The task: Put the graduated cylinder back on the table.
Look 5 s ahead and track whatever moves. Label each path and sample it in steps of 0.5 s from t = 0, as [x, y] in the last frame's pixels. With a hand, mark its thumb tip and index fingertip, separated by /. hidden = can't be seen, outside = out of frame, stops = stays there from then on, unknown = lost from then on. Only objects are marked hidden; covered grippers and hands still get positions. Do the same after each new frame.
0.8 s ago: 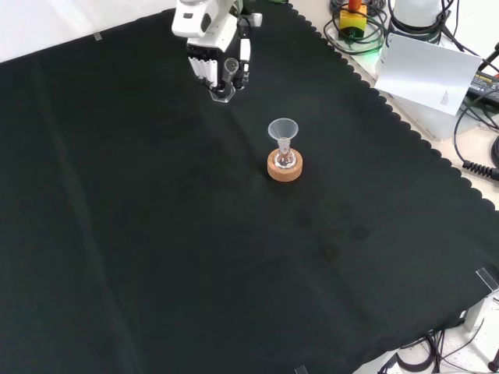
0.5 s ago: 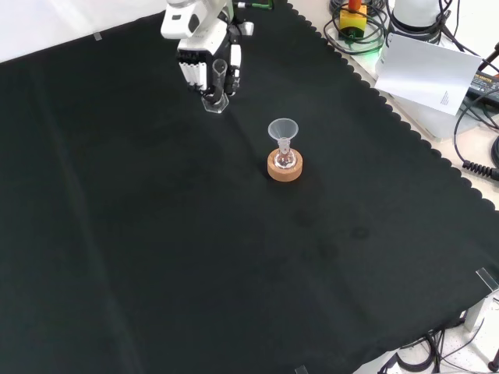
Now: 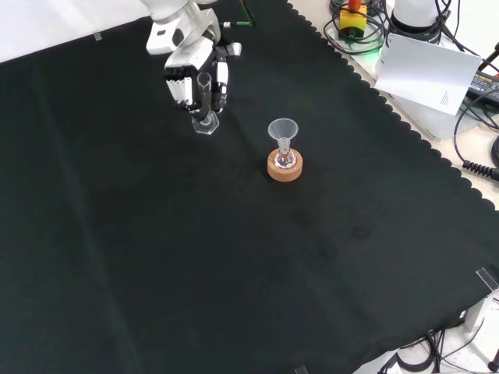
clear graduated cylinder: [204, 106] [194, 129] [188, 140] [183, 147] [179, 147] [180, 149] [180, 150] [175, 149] [170, 148] stops
five-fingered robot hand: [218, 110]/[193, 111] [207, 132]/[182, 133] [201, 144]/[176, 144] [195, 151]/[171, 151] [190, 151]/[167, 151] [192, 155]/[169, 156] [191, 154]/[166, 156] [186, 151]/[158, 155] [179, 148]/[148, 154] [176, 141]/[140, 147] [177, 128]/[134, 132]

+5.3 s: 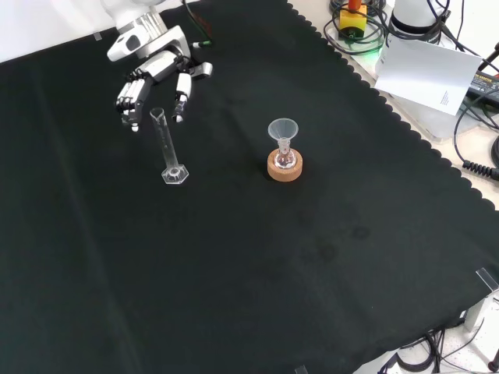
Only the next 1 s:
five-fingered robot hand: [178, 120]/[131, 123] [191, 98]/[143, 98] [204, 77]/[155, 72]

